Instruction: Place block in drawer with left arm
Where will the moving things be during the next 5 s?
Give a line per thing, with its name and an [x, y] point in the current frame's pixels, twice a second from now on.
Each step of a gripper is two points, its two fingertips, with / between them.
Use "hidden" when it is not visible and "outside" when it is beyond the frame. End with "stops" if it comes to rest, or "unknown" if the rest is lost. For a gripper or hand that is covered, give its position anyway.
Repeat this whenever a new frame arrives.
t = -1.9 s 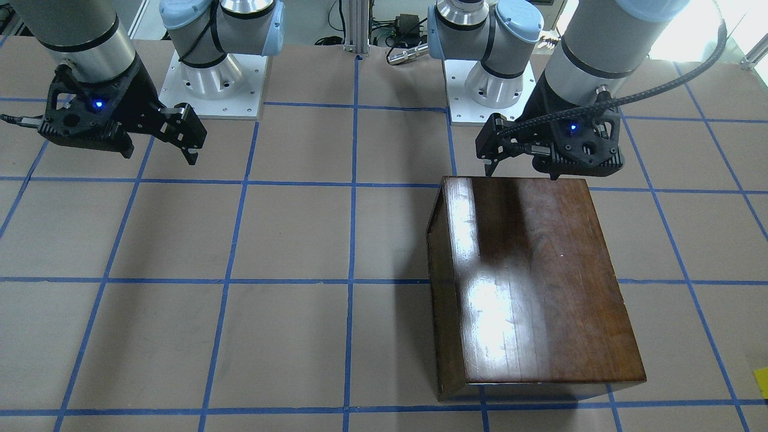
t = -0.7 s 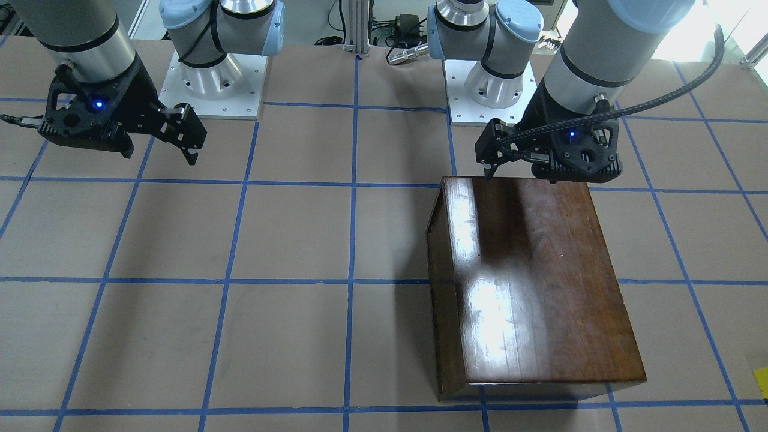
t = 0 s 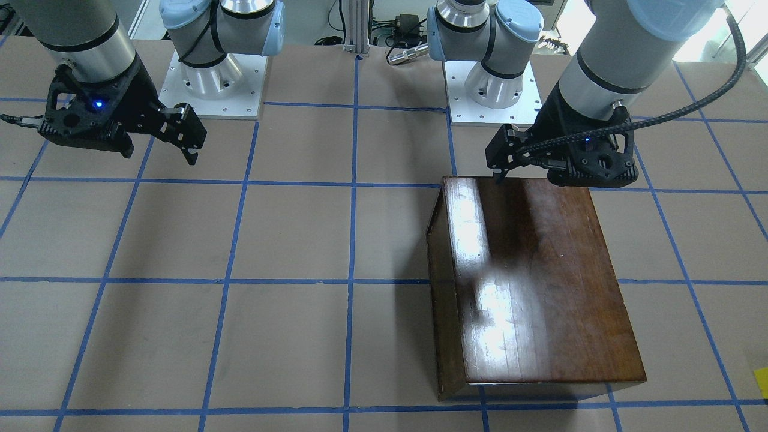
robot's left gripper: [554, 182]/[496, 179] [607, 189]/[551, 190] [689, 198]/[636, 194] [711, 226]/[662, 215] [681, 261]/[639, 247] [651, 272]/[617, 258] [639, 278]/[608, 265] [635, 279]/[606, 268] [632, 280]/[603, 271] [642, 288]/[611, 280] [651, 294]/[618, 285]

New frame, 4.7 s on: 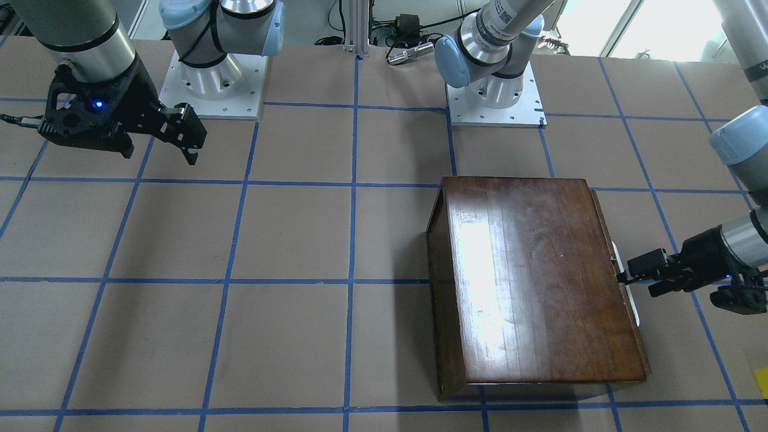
wooden drawer: [554, 284] [559, 284] [563, 284] [569, 284] [576, 284] [582, 285] [586, 285] [591, 286] [597, 286] [603, 286] [607, 286]
robot's left gripper: [646, 292]/[614, 283] [654, 294]/[621, 285] [661, 295]/[626, 287] [670, 297]/[633, 289] [679, 298]/[641, 291] [690, 300]/[650, 293] [696, 301]/[654, 293] [702, 302]/[659, 295] [709, 303]/[665, 295] [718, 305]/[672, 296] [726, 306]/[677, 296]

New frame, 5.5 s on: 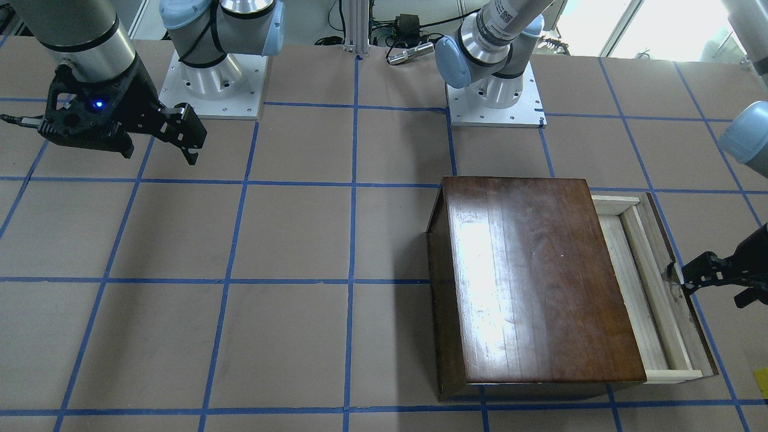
robot's left gripper: [735, 303]/[684, 293] [751, 288]/[700, 280] outside/[742, 279] outside outside outside outside outside outside outside/[766, 392] outside/[767, 395]

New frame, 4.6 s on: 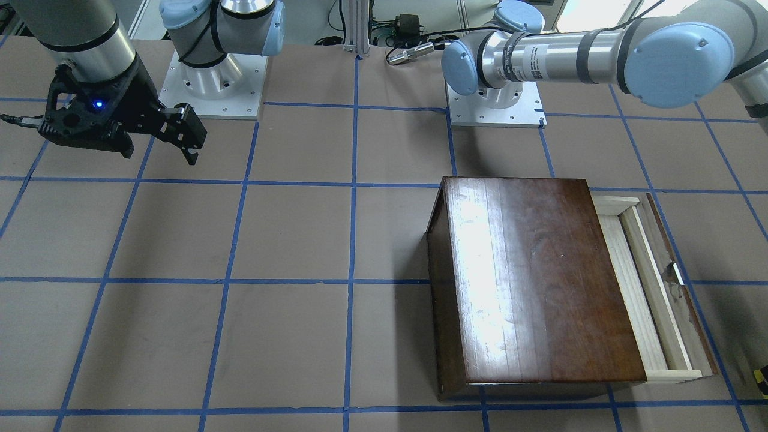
yellow block: [767, 383] hidden hidden hidden hidden hidden [703, 280] [666, 283] [656, 285] [648, 286] [645, 286]
robot's left gripper: outside/[765, 392] outside/[767, 395] outside outside outside outside/[747, 293] [711, 296]/[682, 295] [671, 297]/[644, 295] [659, 297]/[634, 296] [651, 299]/[626, 297] [654, 299]/[622, 297]

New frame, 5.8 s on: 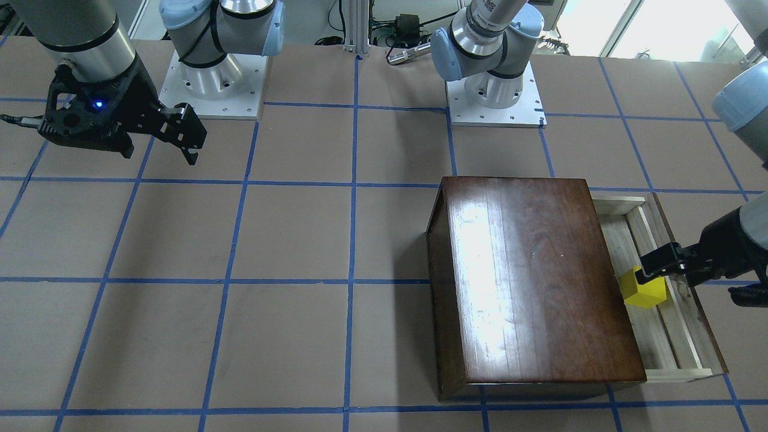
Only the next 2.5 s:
robot's left gripper: [682, 283]/[636, 281] [707, 252]/[655, 251] [675, 226]/[618, 225] [591, 203]/[532, 205] [550, 179]/[493, 178] [547, 158]/[491, 158]

